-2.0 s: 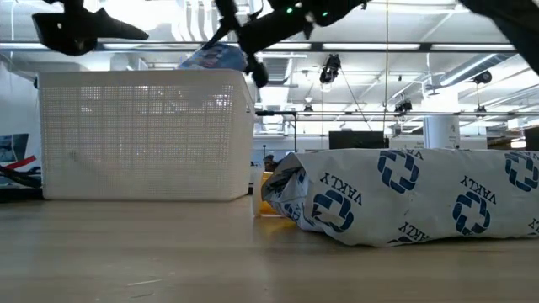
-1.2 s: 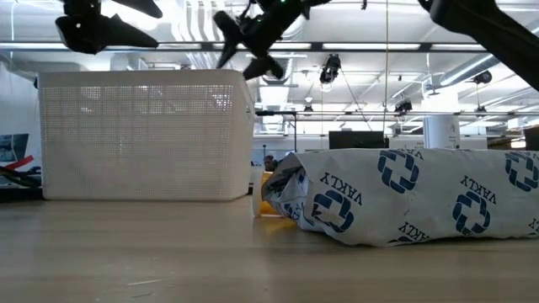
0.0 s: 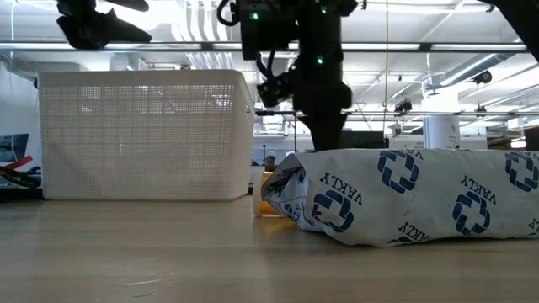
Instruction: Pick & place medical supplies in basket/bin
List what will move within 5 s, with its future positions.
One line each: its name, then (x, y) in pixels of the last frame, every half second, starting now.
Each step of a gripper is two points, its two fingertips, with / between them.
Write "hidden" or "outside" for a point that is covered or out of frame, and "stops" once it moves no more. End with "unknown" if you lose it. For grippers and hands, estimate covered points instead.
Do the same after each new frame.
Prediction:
orange pill bottle: (280, 194) (280, 194) (280, 194) (280, 194) (280, 194) (280, 194) (280, 194) (280, 194) (290, 194) (272, 107) (212, 85)
robot's left gripper: (148, 22)/outside (147, 29)/(148, 3) (147, 30)/(148, 3) (147, 30)/(148, 3) (147, 30)/(148, 4) (146, 33)/(147, 7) stops
robot's right gripper: (322, 168)/(322, 162) (308, 199)/(314, 192) (306, 193)/(313, 192) (235, 26)/(247, 37) (181, 52)/(197, 70) (230, 47)/(249, 66) (280, 72)/(289, 94) (275, 166)/(288, 172) (292, 204)/(300, 197) (261, 133)/(270, 136) (221, 20)/(232, 30)

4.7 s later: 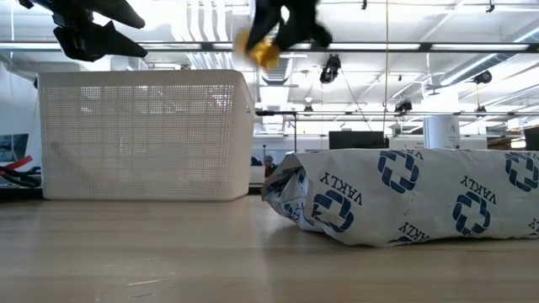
orange pill bottle: (255, 48) (183, 109) (125, 158) stops
white Vakly package with blue logos: (413, 196) (413, 196) (413, 196) (413, 196) (390, 196) (277, 193) (164, 190) (164, 191) (165, 191) (164, 194) (170, 197)
robot's left gripper: (144, 37)/(144, 11) (145, 36)/(145, 9) (144, 38)/(144, 11) (143, 38)/(144, 12) (142, 40)/(142, 13) (124, 64)/(122, 34) (98, 124)/(101, 94) (83, 144)/(89, 113) (90, 131)/(95, 96) (93, 177)/(99, 149) (94, 213)/(102, 190)
robot's right gripper: (248, 58)/(260, 66) (200, 42)/(211, 53) (197, 60)/(216, 81) (305, 74)/(327, 86) (523, 131)/(519, 126) (442, 187)/(461, 197) (259, 136)/(283, 154) (279, 171)/(313, 188) (233, 120)/(299, 170) (194, 131)/(261, 194) (209, 180)/(261, 235)

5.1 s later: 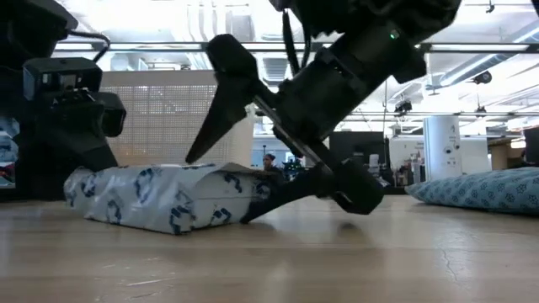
white Vakly package with blue logos: (172, 198) (167, 182) (206, 148) (240, 86) (236, 33) (206, 46) hidden hidden hidden hidden hidden
robot's left gripper: (106, 208)/(114, 181) (116, 207)/(125, 177) (129, 174)/(136, 144) (134, 51)/(133, 14) (135, 25)/outside (137, 34)/outside (136, 28)/outside outside (170, 2)/outside (193, 45)/(192, 45) (182, 91)/(182, 91)
robot's right gripper: (195, 178)/(244, 234) (165, 166)/(213, 217) (176, 154)/(210, 188) (241, 47)/(266, 76) outside/(259, 5) (193, 29)/(207, 51) (220, 14)/(245, 35) outside/(265, 12) (249, 11)/(279, 30) outside outside/(315, 1)

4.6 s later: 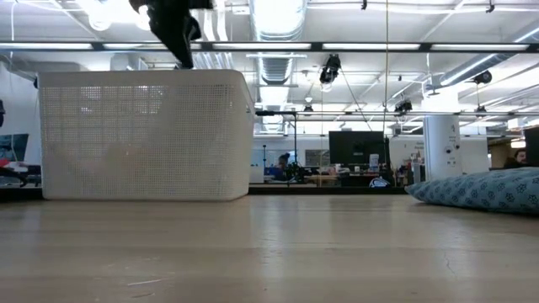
robot's left gripper: (188, 54)/(188, 54) (181, 96)/(181, 96) (179, 22)/(179, 22) outside outside outside outside outside outside (123, 6)/(123, 6) (123, 7)/(123, 7)
robot's right gripper: outside outside/(315, 1) outside/(316, 3) outside/(313, 1) outside/(353, 4) (347, 7)/(364, 23) outside/(360, 17) outside/(359, 14) outside/(326, 13) outside/(324, 11) (385, 26)/(383, 51)

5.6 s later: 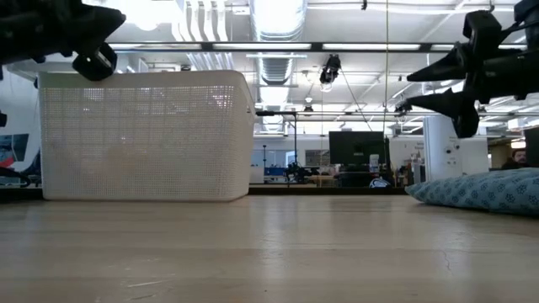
robot's left gripper: (126, 17)/(126, 17) (128, 25)/(128, 25) (104, 45)/(104, 45) (103, 44)/(103, 44) (103, 44)/(103, 44) (107, 61)/(107, 61) (109, 86)/(109, 86) (109, 109)/(109, 109) (107, 122)/(107, 122) stops
robot's right gripper: (405, 81)/(405, 101) (410, 104)/(411, 121) (409, 108)/(411, 125) (409, 114)/(411, 130) (409, 111)/(411, 127) (416, 70)/(414, 91) (416, 69)/(414, 90) (420, 76)/(415, 77) stops

